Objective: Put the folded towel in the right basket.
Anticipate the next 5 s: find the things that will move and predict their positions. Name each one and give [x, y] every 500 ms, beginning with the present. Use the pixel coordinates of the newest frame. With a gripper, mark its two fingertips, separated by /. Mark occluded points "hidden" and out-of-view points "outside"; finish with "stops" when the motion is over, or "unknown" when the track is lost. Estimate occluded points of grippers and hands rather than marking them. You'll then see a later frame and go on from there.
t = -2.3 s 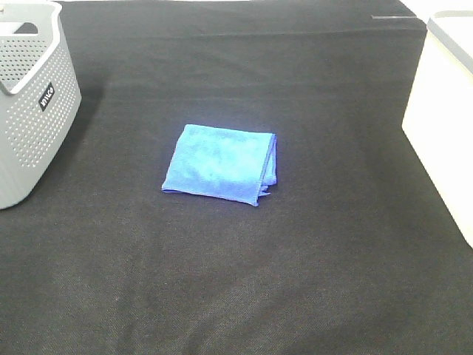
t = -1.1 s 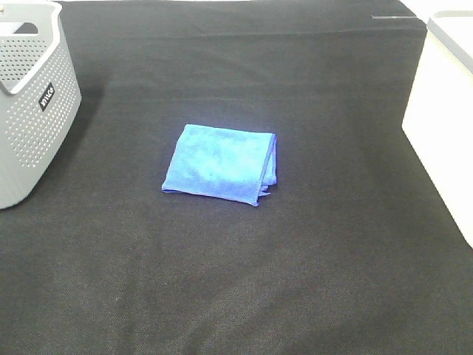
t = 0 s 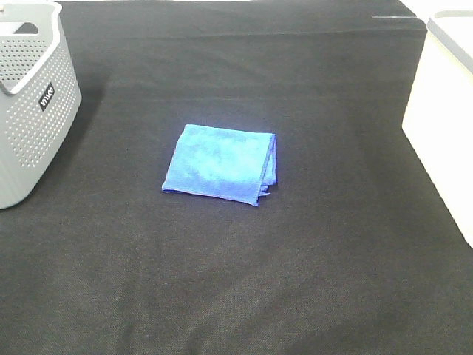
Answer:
folded blue towel: [221, 163] [221, 163] [221, 163] [221, 163] [221, 163] [221, 163] [221, 163] [221, 163] [216, 164] [210, 164] [225, 113]
black robot gripper: outside outside outside outside outside outside outside [252, 150]/[300, 173] [238, 157]/[273, 172] [224, 165]/[245, 172] [228, 104]/[241, 109]

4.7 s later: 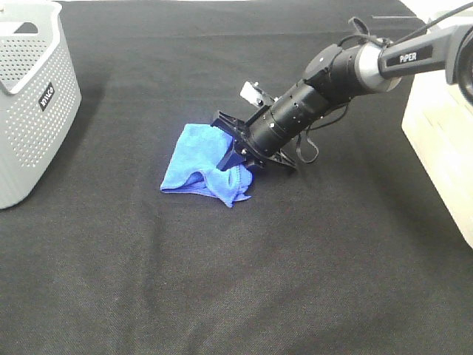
folded blue towel: [208, 164] [264, 66] [327, 6] hidden hidden hidden hidden hidden hidden hidden hidden
black robot gripper: [219, 168]/[234, 172] [230, 89]/[242, 93] outside outside outside outside outside outside outside outside outside

